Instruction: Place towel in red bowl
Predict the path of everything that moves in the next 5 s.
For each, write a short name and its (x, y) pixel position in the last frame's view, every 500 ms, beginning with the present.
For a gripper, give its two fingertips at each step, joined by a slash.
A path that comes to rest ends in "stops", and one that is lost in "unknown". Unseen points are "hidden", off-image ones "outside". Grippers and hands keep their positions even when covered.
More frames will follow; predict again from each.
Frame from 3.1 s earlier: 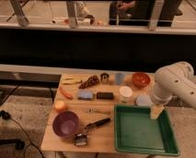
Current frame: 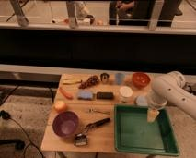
robot's right gripper: (152, 117)/(148, 96) (152, 119)/(148, 98) (151, 116)/(147, 96) (147, 106)/(145, 87) (146, 99)/(145, 80) (147, 97)/(148, 79) (148, 98)/(149, 81) (148, 100)/(149, 84) (147, 100)/(147, 84) (145, 101)/(145, 85) (144, 103)/(144, 88)

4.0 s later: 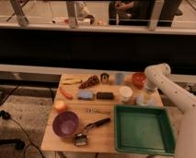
blue-gray towel: (145, 101) (145, 101) (145, 101) (146, 101) (146, 101) (146, 100) (147, 99) (147, 97) (148, 95) (148, 93) (149, 91)
robot's right gripper: (147, 100)/(147, 84) (145, 101)/(145, 85) (144, 103)/(144, 88) (143, 105)/(143, 89) (144, 103)/(144, 92) (145, 100)/(145, 96) (146, 95)/(146, 94) (151, 88)/(151, 87) (149, 87)/(149, 86) (149, 85)/(149, 84) (149, 85)/(149, 84)

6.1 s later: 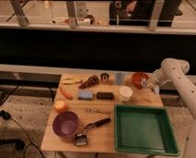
blue-gray towel: (150, 86) (147, 87) (144, 88) (141, 88) (139, 89) stops
robot's right gripper: (149, 88)/(150, 77) (146, 82)/(148, 73) (143, 73)/(143, 72) (143, 72)/(143, 70) (146, 73)/(146, 71) (147, 75)/(147, 72) (147, 77)/(148, 72) (148, 76)/(148, 74) (147, 78)/(148, 74) (145, 81)/(147, 71) (140, 82)/(143, 65)

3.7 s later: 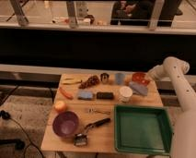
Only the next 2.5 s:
robot's right gripper: (147, 77)/(148, 73) (147, 79)/(148, 74) (142, 82)/(145, 67) (139, 82)/(142, 65) (139, 85)/(141, 68) (141, 87)/(143, 70)

